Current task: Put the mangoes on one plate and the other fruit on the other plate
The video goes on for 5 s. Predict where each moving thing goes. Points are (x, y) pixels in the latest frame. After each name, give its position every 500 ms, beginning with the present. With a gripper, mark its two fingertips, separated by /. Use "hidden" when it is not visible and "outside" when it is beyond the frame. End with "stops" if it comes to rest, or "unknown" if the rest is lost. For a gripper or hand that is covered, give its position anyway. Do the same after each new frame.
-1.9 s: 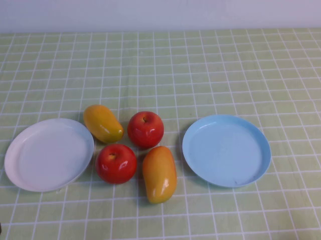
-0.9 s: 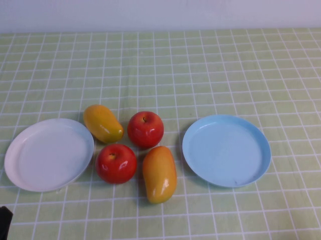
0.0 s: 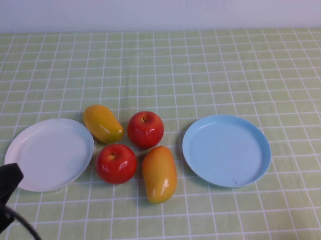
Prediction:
large red apple: (116, 164) (116, 164) (116, 164) (116, 164) (117, 164) (117, 163) (117, 161) (116, 161) (46, 152) (44, 160) (50, 161)
robot's left gripper: (11, 171)/(11, 171) (45, 154)/(45, 154) (100, 142)/(105, 145) (106, 138)/(130, 159) (109, 144)/(131, 166) (107, 141)/(129, 163) (107, 146)/(130, 165) (106, 146)/(128, 162) (31, 140)/(60, 145) (15, 142)/(49, 148) (55, 117)/(88, 125)

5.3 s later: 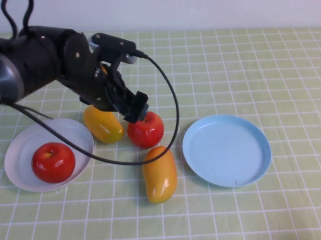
large red apple: (54, 163) (54, 164) (54, 163) (53, 164) (53, 164) (52, 165) (45, 167) (39, 168) (35, 169) stops
small red apple: (145, 130) (145, 130) (144, 130) (141, 126) (138, 121) (58, 132) (54, 133) (50, 133) (48, 134) stops
robot's left gripper: (114, 103)/(143, 115) (140, 109)/(165, 125) (139, 110)/(163, 126) (139, 112)/(161, 127) (135, 102)/(156, 117) (50, 112)/(77, 122) (13, 100)/(43, 106) (31, 114)/(58, 119) (44, 100)/(76, 108) (29, 102)/(30, 102) outside

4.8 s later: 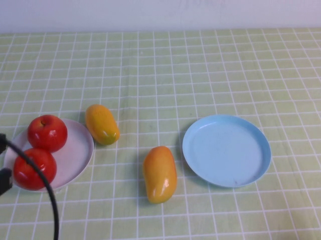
robot's right gripper: outside outside outside outside outside outside outside outside outside (300, 186)/(300, 186) (172, 174)/(192, 167)

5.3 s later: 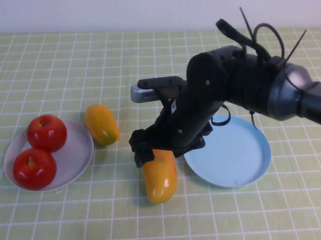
orange mango: (160, 174) (161, 174) (165, 162) (197, 145) (216, 144) (216, 150) stops
yellow mango: (102, 125) (102, 125) (102, 125) (102, 125) (102, 125) (102, 125) (102, 125) (102, 125) (103, 124) (104, 122) (166, 118)
robot's right gripper: (139, 161)/(173, 154) (146, 178)/(178, 168) (147, 178)/(174, 169) (197, 133)/(225, 126) (205, 146)/(237, 137) (149, 112)/(181, 104) (90, 118)/(117, 102) (89, 129)/(113, 113) (89, 124)/(110, 111) (94, 133)/(112, 121) (104, 122)/(123, 110)

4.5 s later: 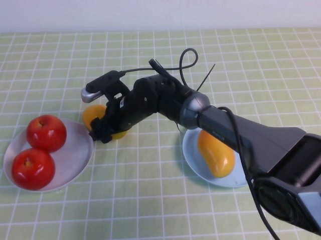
yellow mango: (104, 122) (166, 118) (227, 114) (252, 119) (253, 130) (254, 140) stops
robot's right gripper: (94, 133)/(112, 121) (104, 122)/(123, 110) (194, 103)/(219, 97) (236, 135)/(261, 134) (231, 134)/(265, 132) (262, 122)/(268, 121) outside outside outside outside outside

